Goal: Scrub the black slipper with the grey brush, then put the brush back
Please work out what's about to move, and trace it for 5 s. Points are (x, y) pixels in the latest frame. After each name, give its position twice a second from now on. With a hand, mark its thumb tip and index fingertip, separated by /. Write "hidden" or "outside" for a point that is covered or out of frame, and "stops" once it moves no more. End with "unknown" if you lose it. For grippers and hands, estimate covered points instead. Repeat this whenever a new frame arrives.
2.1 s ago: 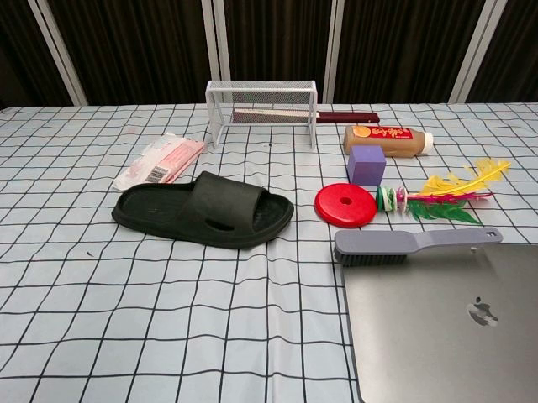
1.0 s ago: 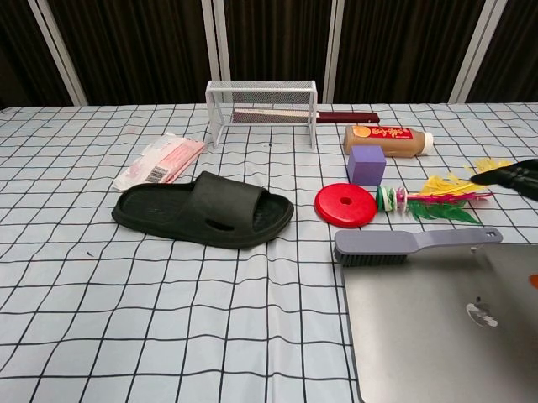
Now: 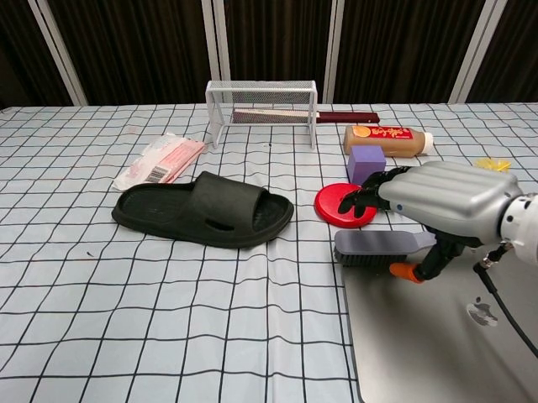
grey brush: (407, 245) (407, 245) (408, 248) (409, 250) (413, 249) (412, 237) (403, 223) (380, 200) (368, 180) (351, 162) (333, 176)
left robot hand: outside outside outside outside outside outside outside (15, 192)/(74, 148) (72, 221)/(125, 188) (83, 238)/(130, 211) (81, 242)/(127, 214)
right robot hand: (391, 269)/(340, 211) (400, 272)/(352, 223) (401, 264)/(366, 232) (397, 269)/(368, 240) (397, 265)/(370, 235) (391, 254)/(365, 217) (381, 239)/(353, 202) (359, 217)/(329, 183) (342, 195)/(319, 162) (329, 176)/(305, 142) (312, 192)/(287, 157)

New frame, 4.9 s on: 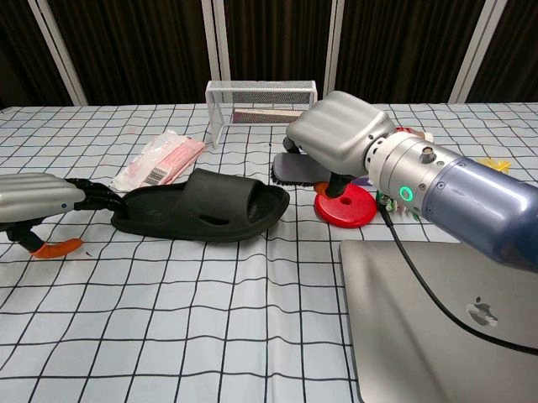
grey brush: (337, 171) (316, 194) (284, 213) (269, 220) (268, 218) (277, 214) (287, 209) (264, 216) (269, 220) (259, 227) (251, 232)
black slipper: (202, 208) (202, 209) (209, 208) (226, 216) (228, 234) (213, 237) (208, 234) (208, 235) (211, 239) stops
pink and white packet: (161, 162) (161, 162) (165, 161) (170, 166) (168, 174) stops
left robot hand: (82, 242)/(127, 214) (80, 244)/(127, 214) (93, 245)/(138, 212) (109, 259)/(154, 220) (101, 274)/(152, 234) (81, 280)/(136, 240) stops
right robot hand: (315, 186)/(290, 152) (300, 212)/(274, 175) (268, 235)/(236, 199) (254, 240)/(217, 209) (253, 239)/(216, 206) (260, 234)/(226, 197) (267, 230)/(239, 192) (246, 239)/(214, 199) (250, 242)/(218, 204) (241, 251)/(210, 212) (235, 256)/(203, 217)

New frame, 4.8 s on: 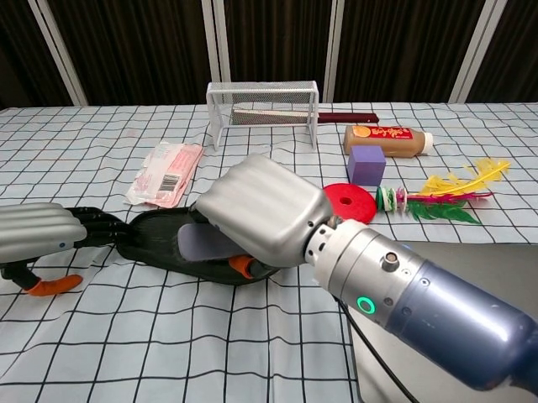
grey brush: (245, 236) (261, 226) (296, 192) (369, 162) (445, 179) (479, 232) (493, 264) (490, 267) (481, 254) (470, 231) (470, 231)
black slipper: (207, 241) (209, 240) (204, 239) (191, 242) stops
left robot hand: (82, 279)/(136, 238) (80, 279)/(134, 238) (69, 280)/(124, 241) (54, 263)/(113, 223) (30, 237)/(93, 169) (5, 215)/(69, 141) (0, 215)/(60, 141) (0, 219)/(60, 145) (0, 221)/(59, 147) (0, 222)/(57, 148) outside
right robot hand: (230, 261)/(196, 221) (244, 249)/(213, 212) (272, 215)/(246, 178) (339, 181)/(320, 144) (409, 196)/(399, 158) (445, 248)/(435, 209) (459, 279)/(444, 238) (456, 286)/(413, 217) (450, 288)/(388, 208) (469, 264)/(408, 182) (509, 231)/(454, 133)

